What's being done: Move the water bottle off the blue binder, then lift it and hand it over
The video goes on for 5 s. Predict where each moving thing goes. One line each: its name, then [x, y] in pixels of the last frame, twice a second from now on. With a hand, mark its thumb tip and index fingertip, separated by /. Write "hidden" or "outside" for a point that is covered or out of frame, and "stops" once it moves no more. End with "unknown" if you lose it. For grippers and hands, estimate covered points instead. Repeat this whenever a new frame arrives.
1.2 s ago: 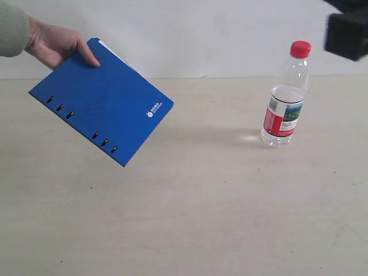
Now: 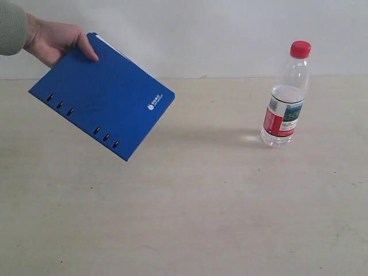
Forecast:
blue binder: [103, 95] [103, 98] [104, 98] [106, 99] [112, 92] [120, 86] [122, 80] [117, 74] [116, 80] [115, 83] [109, 88]
human hand: [97, 60]/[81, 63] [97, 63]/[79, 66] [97, 62]/[80, 66] [99, 63]/[82, 66] [104, 57]/[87, 61] [115, 50]/[95, 55] [116, 43]/[94, 50] [110, 34]/[88, 45] [111, 40]/[88, 51] [110, 43]/[87, 53] [105, 48]/[82, 58]

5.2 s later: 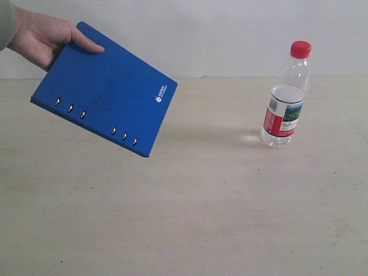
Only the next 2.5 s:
blue binder: [107, 90] [105, 94] [102, 99] [112, 103] [123, 108] [124, 109]
human hand: [103, 50]/[81, 60] [103, 54]/[79, 63] [103, 58]/[78, 67] [114, 62]/[89, 71] [124, 65]/[99, 75] [125, 66]/[99, 76]

